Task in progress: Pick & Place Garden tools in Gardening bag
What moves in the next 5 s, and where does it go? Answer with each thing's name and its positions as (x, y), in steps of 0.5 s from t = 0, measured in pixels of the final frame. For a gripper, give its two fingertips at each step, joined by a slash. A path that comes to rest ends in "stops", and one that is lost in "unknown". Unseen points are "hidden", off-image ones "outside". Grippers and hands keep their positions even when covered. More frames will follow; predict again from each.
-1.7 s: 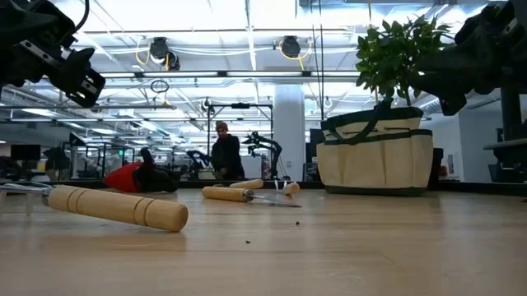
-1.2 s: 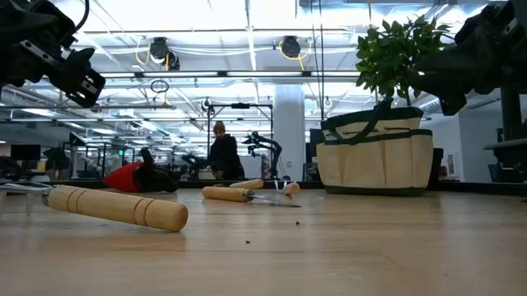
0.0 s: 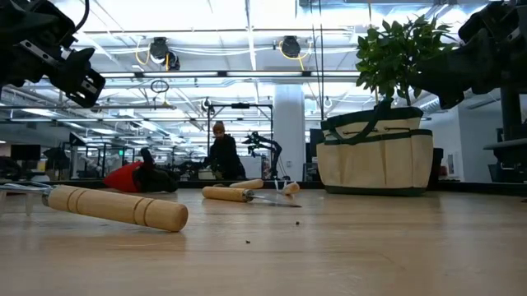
robot's left gripper: (90, 56)/(52, 26) (115, 50)/(88, 21) (129, 27)/outside (127, 74)/(131, 48) (66, 42)/(77, 15) outside outside outside outside outside outside
robot's right gripper: (418, 88)/(410, 98) (418, 88)/(410, 98) (418, 87)/(410, 98) (418, 87)/(410, 98) (418, 87)/(410, 98) (418, 87)/(410, 98) (418, 87)/(410, 98) (418, 87)/(410, 98) (418, 84)/(410, 96) (417, 75)/(410, 91) (417, 74)/(410, 92)

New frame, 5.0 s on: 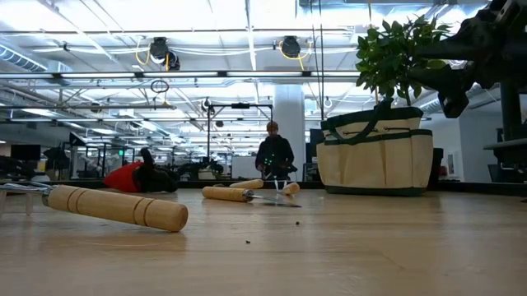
green spray bottle: hidden hidden (59, 43) (249, 8) (328, 23) (352, 49) (345, 77) (344, 88) (343, 98) stops
robot's left gripper: outside outside outside outside outside (321, 26)/(325, 22) (319, 50)/(323, 47) (324, 64)/(327, 62) (322, 74)/(325, 71) stops
robot's right gripper: (417, 74)/(410, 92) (417, 74)/(410, 92) (417, 74)/(410, 92) (418, 72)/(411, 92) (446, 64)/(427, 80) (447, 79)/(428, 91) (448, 87)/(428, 99) stops

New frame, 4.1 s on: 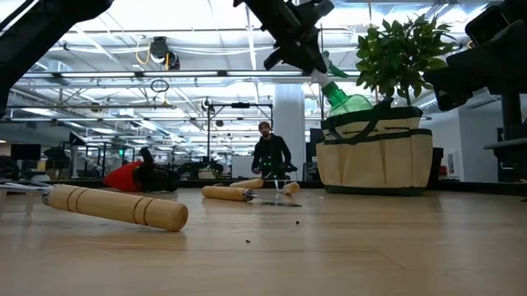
green spray bottle: (343, 100) (342, 101) (341, 101) (340, 102) (339, 103) (344, 117) (345, 121) hidden hidden hidden hidden
robot's left gripper: (321, 74)/(325, 71) (320, 75)/(323, 72) (319, 75)/(323, 73) (319, 76)/(323, 73) (319, 77)/(322, 74) (324, 93)/(328, 91) (326, 92)/(329, 90) (319, 94)/(329, 90) (269, 75)/(281, 72) (184, 112)/(194, 115) (122, 134)/(125, 138)

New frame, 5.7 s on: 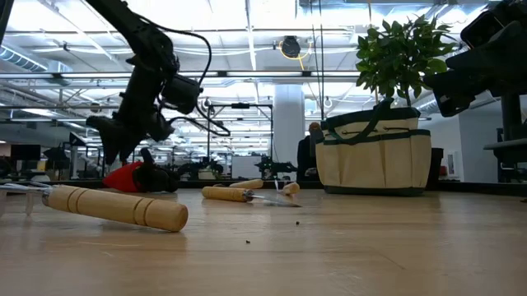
red and black glove: (141, 176) (144, 176) (147, 177) (185, 135) (239, 38) (271, 1) (283, 3) (296, 5) (302, 7) (300, 8) (324, 32)
robot's left gripper: (121, 160)/(108, 162) (139, 173)/(127, 176) (130, 189)/(126, 191) (152, 155)/(152, 155) (241, 43)/(242, 41) outside outside (298, 4)/(299, 0) (300, 9)/(301, 6) (297, 18)/outside (282, 58)/(297, 20)
robot's right gripper: (447, 88)/(429, 102) (447, 87)/(429, 103) (433, 77)/(420, 96) (422, 29)/(411, 50) outside/(407, 19) outside outside outside/(295, 1) outside/(289, 12) (288, 2)/(289, 6) (328, 33)/(330, 34)

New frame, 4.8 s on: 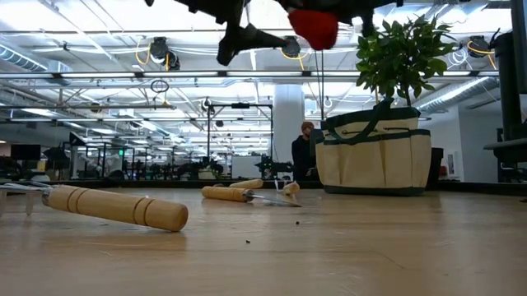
red and black glove: (310, 16) (346, 58) (359, 81) (363, 89) (360, 88) (360, 90) (363, 94) (370, 97) (373, 116) stops
robot's left gripper: (287, 45)/(300, 8) (277, 66)/(294, 30) (276, 68)/(292, 33) (276, 69)/(292, 35) (276, 68)/(292, 35) (276, 69)/(292, 36) (276, 70)/(292, 38) (274, 73)/(291, 43) (275, 72)/(290, 43) (254, 99)/(268, 79) (243, 112)/(259, 96)
robot's right gripper: (308, 17)/(310, 20) (347, 67)/(349, 68) (365, 97)/(368, 97) (365, 104)/(372, 104) (359, 96)/(372, 96) (358, 99)/(374, 99) (365, 107)/(379, 104) (378, 98)/(390, 96) (382, 93)/(394, 94) (383, 71)/(390, 87) (404, 44)/(396, 76)

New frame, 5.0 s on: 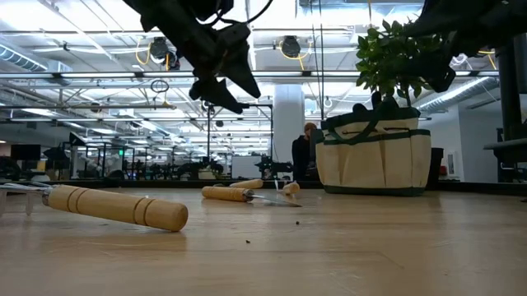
wooden-handled hand rake: (92, 204) (92, 204) (92, 204) (93, 204) (95, 204) (97, 203) (131, 172) (210, 94) (290, 16) (294, 10) (294, 9)
robot's left gripper: (243, 112)/(259, 96) (221, 125)/(237, 109) (125, 136)/(158, 116) (152, 115)/(130, 94) (143, 184)/(72, 190) (123, 223)/(46, 241) (134, 215)/(125, 216) (254, 68)/(255, 58) (308, 14)/(310, 5) (310, 6)/outside (309, 7)/outside
robot's right gripper: (404, 44)/(396, 76) (434, 45)/(416, 80) (461, 103)/(439, 125) (452, 94)/(430, 118) (455, 85)/(432, 113) (455, 85)/(433, 114) (451, 79)/(431, 110) outside/(399, 1) outside/(359, 13) outside/(331, 18) outside/(305, 9)

